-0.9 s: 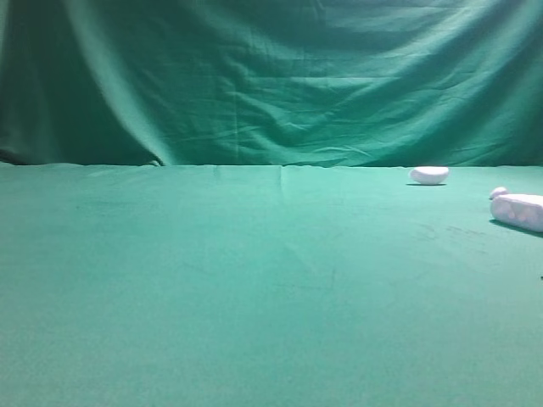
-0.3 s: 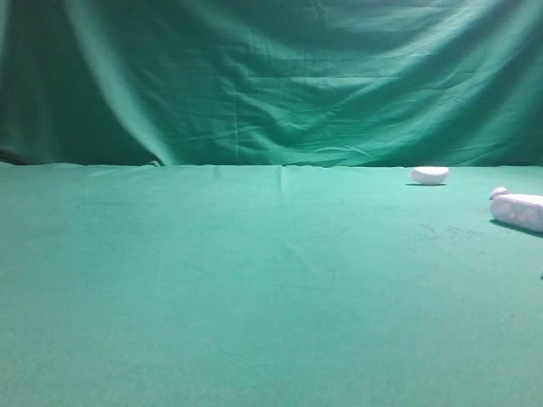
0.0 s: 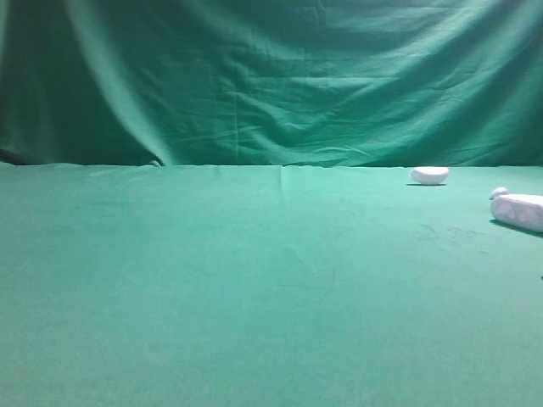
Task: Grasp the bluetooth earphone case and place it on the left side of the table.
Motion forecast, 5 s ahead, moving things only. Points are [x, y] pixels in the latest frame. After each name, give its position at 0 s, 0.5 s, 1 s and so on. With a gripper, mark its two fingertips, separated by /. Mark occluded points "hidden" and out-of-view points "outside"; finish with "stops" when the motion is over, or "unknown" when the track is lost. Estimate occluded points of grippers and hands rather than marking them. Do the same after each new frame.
white earphone case: [525, 213] [525, 213] [525, 213] [525, 213] [525, 213] [525, 213] [525, 213] [515, 213] [431, 104] [161, 99] [53, 186]
black robot gripper: outside outside outside outside outside [492, 203]/[541, 200] [490, 220]/[541, 215] [501, 228]/[541, 219] [413, 114]/[465, 111] [135, 109]/[188, 112] [25, 203]/[90, 195]

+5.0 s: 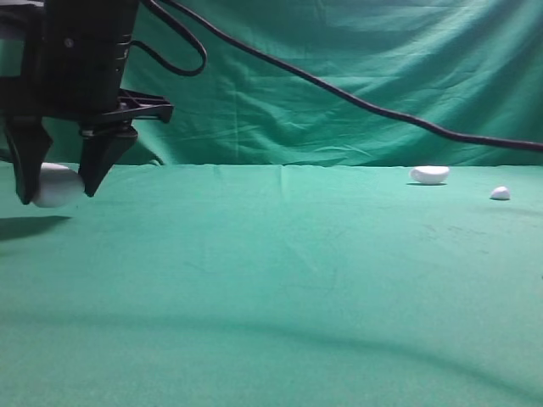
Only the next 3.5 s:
white earphone case: [53, 186] [49, 204] stops
black robot gripper: [25, 203]/[90, 195] [12, 149]/[94, 146] outside outside outside outside outside outside

